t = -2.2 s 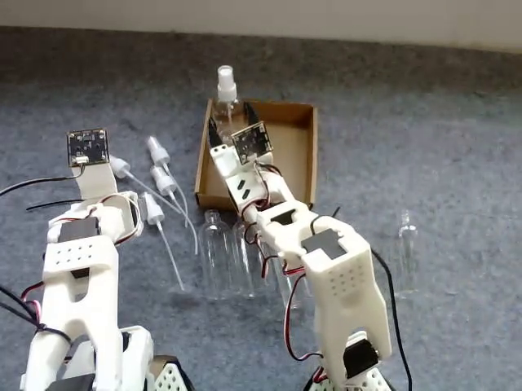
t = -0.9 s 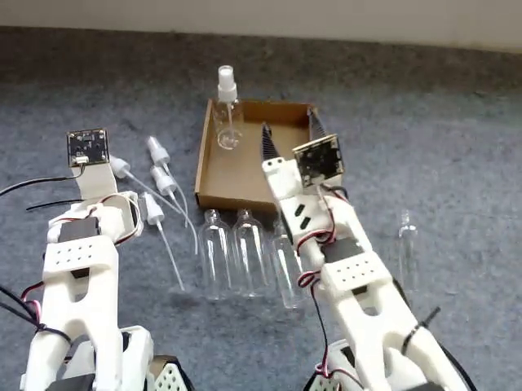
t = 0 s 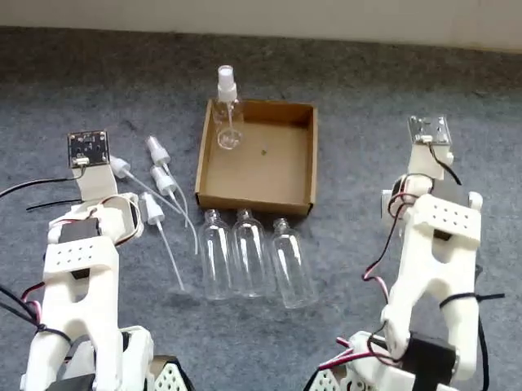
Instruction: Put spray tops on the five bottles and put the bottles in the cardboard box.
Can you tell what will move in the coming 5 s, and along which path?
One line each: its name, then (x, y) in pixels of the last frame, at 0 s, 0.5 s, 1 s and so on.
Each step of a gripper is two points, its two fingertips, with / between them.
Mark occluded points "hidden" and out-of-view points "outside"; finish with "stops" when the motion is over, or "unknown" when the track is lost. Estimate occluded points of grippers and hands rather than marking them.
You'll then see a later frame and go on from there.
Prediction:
clear plastic bottle: hidden hidden (406, 256) (405, 260) hidden hidden hidden (340, 215) (296, 215) (294, 222) (294, 222)
white spray top with tube: (159, 227) (159, 227) (159, 227) (157, 226) (147, 217) (137, 208) (125, 194) (143, 156) (233, 125) (312, 113) (325, 101)
left gripper: (104, 214)/(134, 213) (102, 210)/(132, 208) (99, 195)/(130, 192) (118, 198)/(149, 195) (114, 189)/(142, 186) (110, 180)/(135, 177) (104, 165)/(127, 162) (125, 121)/(160, 121) (225, 83)/(264, 95) (312, 73)/(346, 87) (331, 60)/(360, 73)
right gripper: (394, 213)/(440, 217) (381, 246)/(428, 251) (378, 259)/(423, 263) (381, 258)/(420, 262) (384, 247)/(422, 248) (386, 235)/(424, 234) (377, 222)/(416, 218) (316, 206)/(357, 196) (270, 206)/(314, 189) (266, 213)/(312, 194) (266, 211)/(312, 194)

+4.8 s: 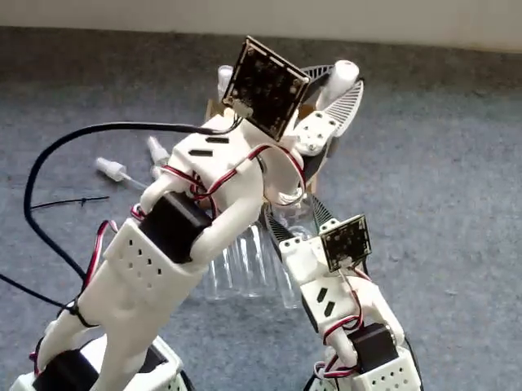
clear plastic bottle: (294, 222) (294, 222) (294, 222) (294, 222) (294, 222) (296, 222) (295, 222) (294, 221) (294, 221) (293, 221) (307, 185)
white spray top with tube: (326, 106) (323, 94) (326, 108) (332, 110) (339, 114) (349, 108) (306, 129) (292, 153) (290, 176) (288, 194) (310, 154)
left gripper: (334, 67)/(362, 80) (325, 49)/(358, 63) (331, 65)/(361, 79) (340, 69)/(370, 83) (351, 74)/(380, 89) (361, 69)/(388, 83) (309, 96)/(336, 109) (285, 117)/(314, 128) (273, 135)/(303, 143) (254, 145)/(291, 153) (193, 147)/(241, 167)
right gripper: (266, 212)/(312, 194) (266, 211)/(312, 194) (266, 213)/(312, 195) (266, 214)/(313, 196) (268, 215)/(314, 197) (268, 216)/(315, 198) (267, 215)/(313, 194) (267, 212)/(312, 194) (267, 209)/(311, 194) (267, 206)/(310, 195) (278, 169)/(327, 160)

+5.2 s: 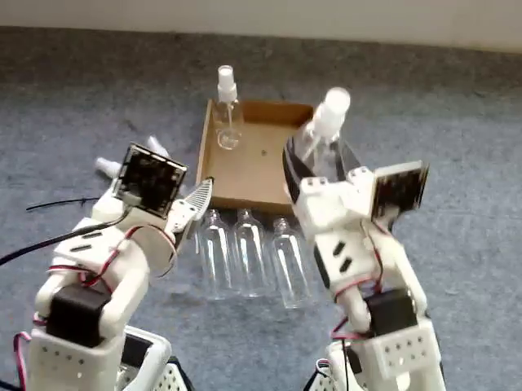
clear plastic bottle: (316, 160) (233, 141) (242, 161) (242, 152) (237, 129) (231, 133) (230, 145) (227, 149) (225, 149) (225, 153) (225, 156)
white spray top with tube: (325, 128) (237, 95) (250, 126) (248, 117) (238, 92) (230, 101) (230, 115) (225, 121) (223, 122) (221, 126) (219, 130)
left gripper: (165, 155)/(212, 178) (173, 177)/(226, 196) (180, 183)/(235, 205) (141, 178)/(197, 191) (80, 176)/(134, 177) (78, 187)/(132, 188) stops
right gripper: (286, 145)/(338, 137) (205, 125)/(257, 119) (217, 143)/(266, 138) (218, 137)/(264, 131) (214, 118)/(255, 111) (209, 118)/(248, 112) (210, 129)/(247, 123) (206, 132)/(244, 127) (204, 133)/(242, 128) (204, 138)/(241, 129) (205, 143)/(240, 130)

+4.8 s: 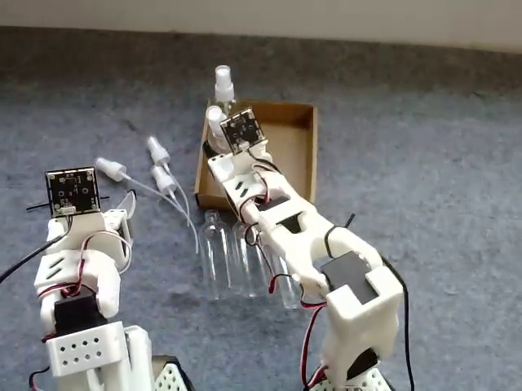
white spray top with tube: (219, 130) (219, 130) (223, 129) (223, 129) (223, 129) (223, 129) (230, 127) stops
right gripper: (205, 143)/(240, 130) (205, 143)/(240, 130) (208, 140)/(244, 129) (208, 140)/(244, 129) (206, 138)/(244, 129) (206, 138)/(244, 129) (210, 139)/(254, 125) (210, 139)/(260, 124) (211, 139)/(266, 123) (211, 137)/(272, 121) (210, 133)/(277, 119)

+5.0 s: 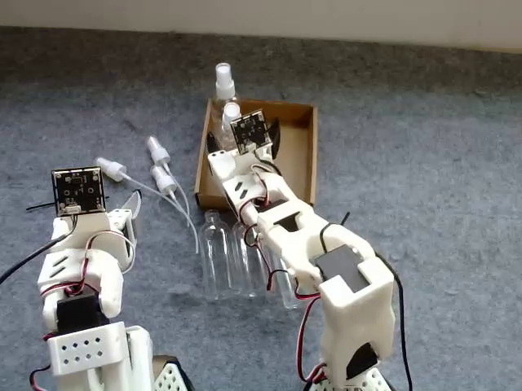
clear plastic bottle: (291, 266) (291, 266) (291, 266) (291, 266) (291, 266) (291, 266) (293, 268) (296, 272) (325, 283) (349, 289) (349, 290)
right gripper: (210, 133)/(277, 119) (206, 113)/(278, 96) (169, 72)/(249, 51) (243, 176)/(300, 157) (285, 237)/(324, 222) (278, 235)/(308, 223) (278, 238)/(301, 228) (279, 244)/(298, 235) (316, 260)/(334, 254) (369, 263)/(387, 263) (372, 266)/(391, 267)

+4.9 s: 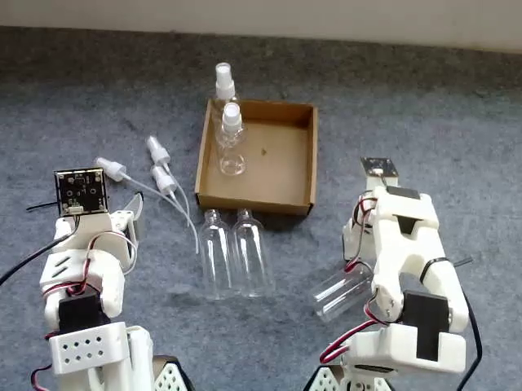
clear plastic bottle: (350, 290) (347, 291) (347, 294) (348, 297) (353, 299) (379, 261) (392, 244) (393, 242) (395, 230) (398, 216) (394, 209)
left gripper: (86, 191)/(141, 192) (86, 191)/(141, 192) (91, 191)/(146, 194) (96, 191)/(151, 195) stops
right gripper: (372, 267)/(391, 268) (370, 262)/(394, 264) (360, 270)/(390, 272) (351, 278)/(385, 281) (348, 278)/(383, 282) (363, 237)/(403, 243) (374, 217)/(412, 225) (373, 222)/(414, 229) (375, 207)/(415, 214) (378, 187)/(417, 194) (382, 186)/(418, 193)

